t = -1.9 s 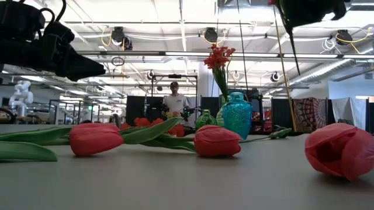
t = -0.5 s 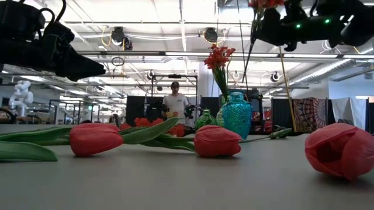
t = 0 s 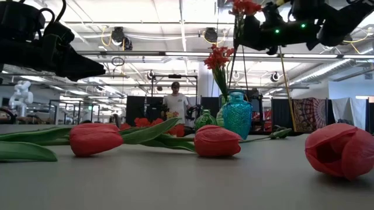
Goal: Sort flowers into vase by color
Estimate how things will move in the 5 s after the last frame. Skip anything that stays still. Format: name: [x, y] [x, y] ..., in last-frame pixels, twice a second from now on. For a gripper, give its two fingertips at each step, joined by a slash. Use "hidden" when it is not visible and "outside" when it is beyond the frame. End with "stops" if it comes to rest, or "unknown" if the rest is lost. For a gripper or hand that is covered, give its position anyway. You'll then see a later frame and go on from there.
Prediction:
red flower bunch with thin green stem: [241, 23] [239, 24] [237, 25] [234, 27] [231, 33] [229, 35] [229, 41] [231, 51] [233, 61] stops
robot's right gripper: [236, 42]/[236, 42] [232, 49]/[232, 49] [231, 48]/[232, 48] [231, 48]/[232, 48] [228, 56]/[228, 56] [227, 58]/[228, 58] [225, 58]/[231, 59] [237, 48]/[244, 50] [233, 64]/[241, 66] [236, 73]/[243, 74] [248, 72]/[255, 73]

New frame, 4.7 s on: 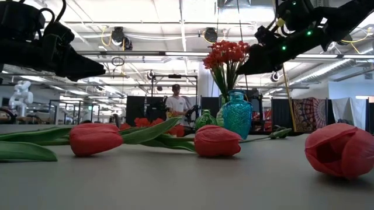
robot's left gripper: [105, 72]/[102, 68] [105, 72]/[102, 68] [105, 72]/[102, 68] [105, 72]/[102, 68] [105, 72]/[102, 68] [105, 71]/[102, 67] [106, 61]/[103, 52] outside outside [140, 51]/[143, 37] [131, 53]/[136, 35]
robot's right gripper: [237, 73]/[245, 74] [256, 72]/[263, 75] [261, 67]/[263, 78] [264, 69]/[264, 81] stops

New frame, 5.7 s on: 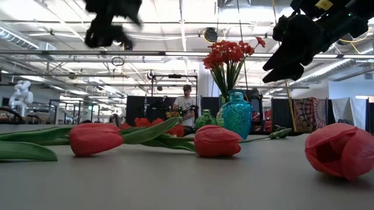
red flower bunch with thin green stem: [143, 127] [143, 127] [143, 127] [144, 127] [146, 127] [149, 127] [150, 127] [150, 127] [151, 126] [154, 121] [156, 117]
robot's left gripper: [133, 46]/[140, 29] [112, 89]/[121, 81] [96, 123]/[104, 123] [112, 123]/[122, 122] [113, 130]/[123, 131] [123, 131]/[134, 131] [124, 135]/[135, 135] [123, 135]/[134, 135] [123, 135]/[133, 135] [127, 135]/[127, 135] [128, 125]/[128, 125]

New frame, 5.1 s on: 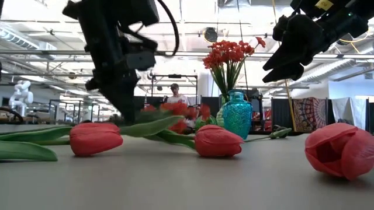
red flower bunch with thin green stem: [157, 116] [161, 73] [166, 39] [174, 19] [145, 9] [104, 10] [105, 11] [114, 14] [133, 14] [155, 13] [178, 13]
red tulip with green leaves: [197, 140] [192, 141] stops
robot's left gripper: [131, 118]/[131, 118] [140, 74]/[140, 74] [156, 44]/[156, 44] [169, 20]/[170, 20] outside outside outside [113, 14]/[113, 14] [129, 20]/[129, 20] [152, 19]/[152, 19] [182, 24]/[182, 23]

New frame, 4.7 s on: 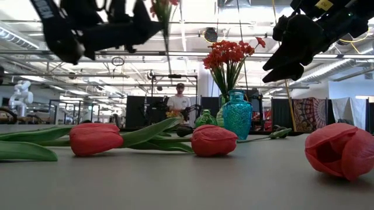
red flower bunch with thin green stem: [164, 12] [187, 13] [202, 17] [204, 19] [205, 20] [206, 20] [207, 19] [209, 18] stops
robot's left gripper: [164, 25]/[164, 24] [188, 22]/[188, 22] [203, 30]/[203, 30] [206, 25]/[206, 25] [208, 33]/[208, 33] [208, 33]/[208, 32] [209, 31]/[210, 31] [210, 30]/[211, 29] stops
robot's right gripper: [264, 69]/[264, 81] [264, 69]/[264, 81] [264, 69]/[264, 81] [264, 69]/[264, 81] [264, 70]/[263, 81] [268, 74]/[260, 77] [261, 67]/[255, 71] [255, 58]/[255, 71] [253, 68]/[260, 70] [254, 80]/[264, 77] [254, 89]/[256, 88]

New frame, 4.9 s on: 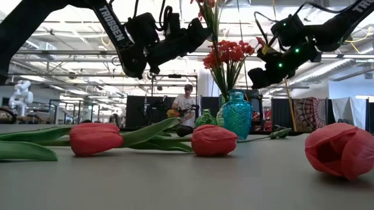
red flower bunch with thin green stem: [211, 16] [211, 16] [211, 16] [211, 16] [211, 15] [214, 16] [217, 17] [217, 20] [220, 23] [224, 30] [226, 38]
robot's left gripper: [212, 29]/[212, 28] [211, 29]/[212, 29] [211, 29]/[212, 29] [211, 29]/[212, 29] [211, 29]/[212, 29] [214, 26]/[214, 26] [217, 32]/[218, 32] [217, 35]/[217, 35] [219, 40]/[220, 40] [222, 51]/[222, 51] [223, 55]/[223, 55]
robot's right gripper: [253, 88]/[257, 86] [247, 89]/[247, 89] [244, 94]/[244, 94] [240, 104]/[240, 104] [229, 104]/[229, 104] [225, 105]/[225, 105] stops

